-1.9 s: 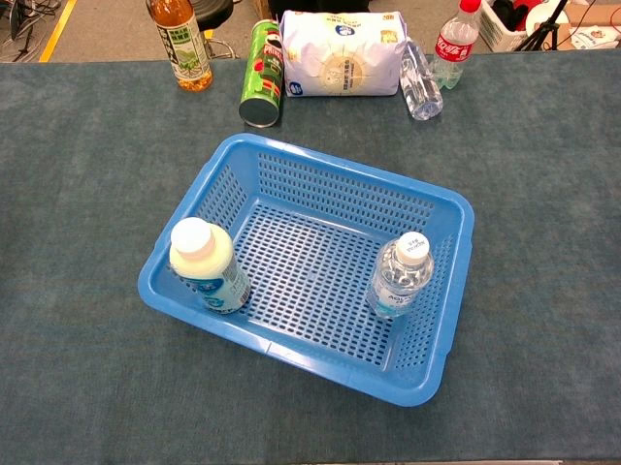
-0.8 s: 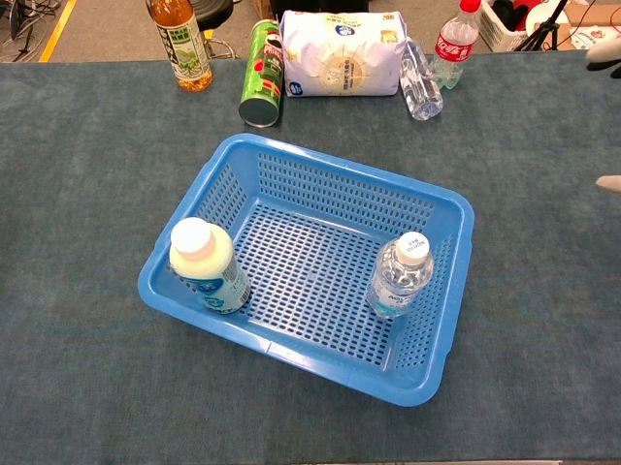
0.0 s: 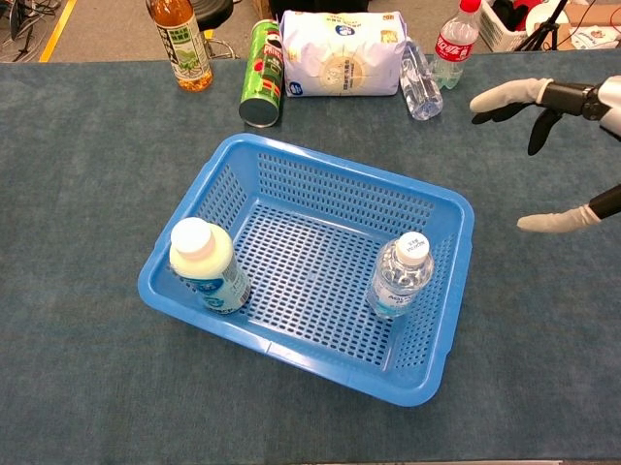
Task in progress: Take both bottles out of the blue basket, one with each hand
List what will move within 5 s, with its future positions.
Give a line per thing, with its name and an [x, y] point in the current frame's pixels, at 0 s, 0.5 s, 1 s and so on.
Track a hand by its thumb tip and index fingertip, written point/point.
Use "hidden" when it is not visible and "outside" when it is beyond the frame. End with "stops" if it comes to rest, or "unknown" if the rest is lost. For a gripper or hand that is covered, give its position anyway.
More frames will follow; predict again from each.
clear Aquafina water bottle: [400, 276] [400, 276] [400, 276] [400, 276] [400, 276] [400, 276] [402, 276] [407, 261] [417, 213] [478, 157] [559, 210]
right robot hand: [519, 224]/[473, 108] [490, 252]/[415, 151] [464, 270]/[372, 190] [434, 277]/[339, 211] [433, 295]/[346, 246] [433, 296]/[356, 253] [428, 297]/[364, 259] [429, 283]/[384, 246] [438, 236]/[397, 190] [501, 186]/[465, 127] [592, 227]/[557, 167]

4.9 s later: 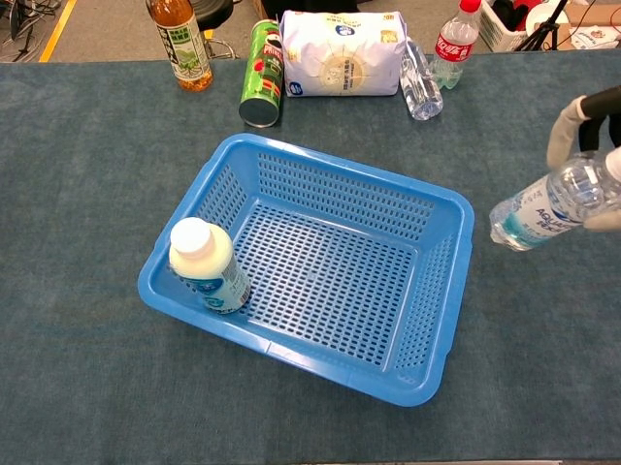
clear Aquafina water bottle: [556, 201] [573, 244] [538, 233] [528, 228] stops
left robot hand: outside outside outside [66, 238]/[96, 148] [104, 248]/[142, 159] [156, 266]/[205, 180] [196, 284]/[252, 204] [204, 294]/[260, 222] [209, 296]/[262, 233] [211, 297]/[257, 240] [212, 295]/[247, 248]
right robot hand: [586, 224]/[555, 166] [615, 239]/[563, 172] outside outside outside outside outside outside outside outside outside

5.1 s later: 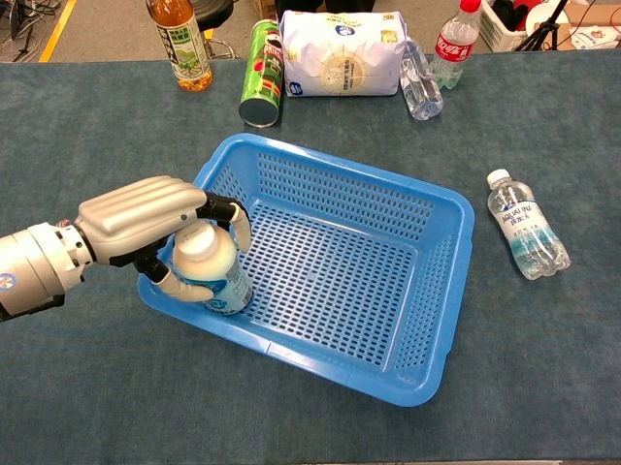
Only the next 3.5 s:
white drink bottle with blue label: [213, 267] [211, 267] [213, 266] [210, 251] [186, 205] [146, 153] [93, 144] [65, 224]
left robot hand: [212, 294]/[244, 250] [213, 293]/[241, 249] [214, 290]/[239, 247] [211, 275]/[235, 233] [182, 229]/[206, 187] [146, 177]/[165, 131] [93, 166]/[108, 123] [62, 236]/[76, 201]

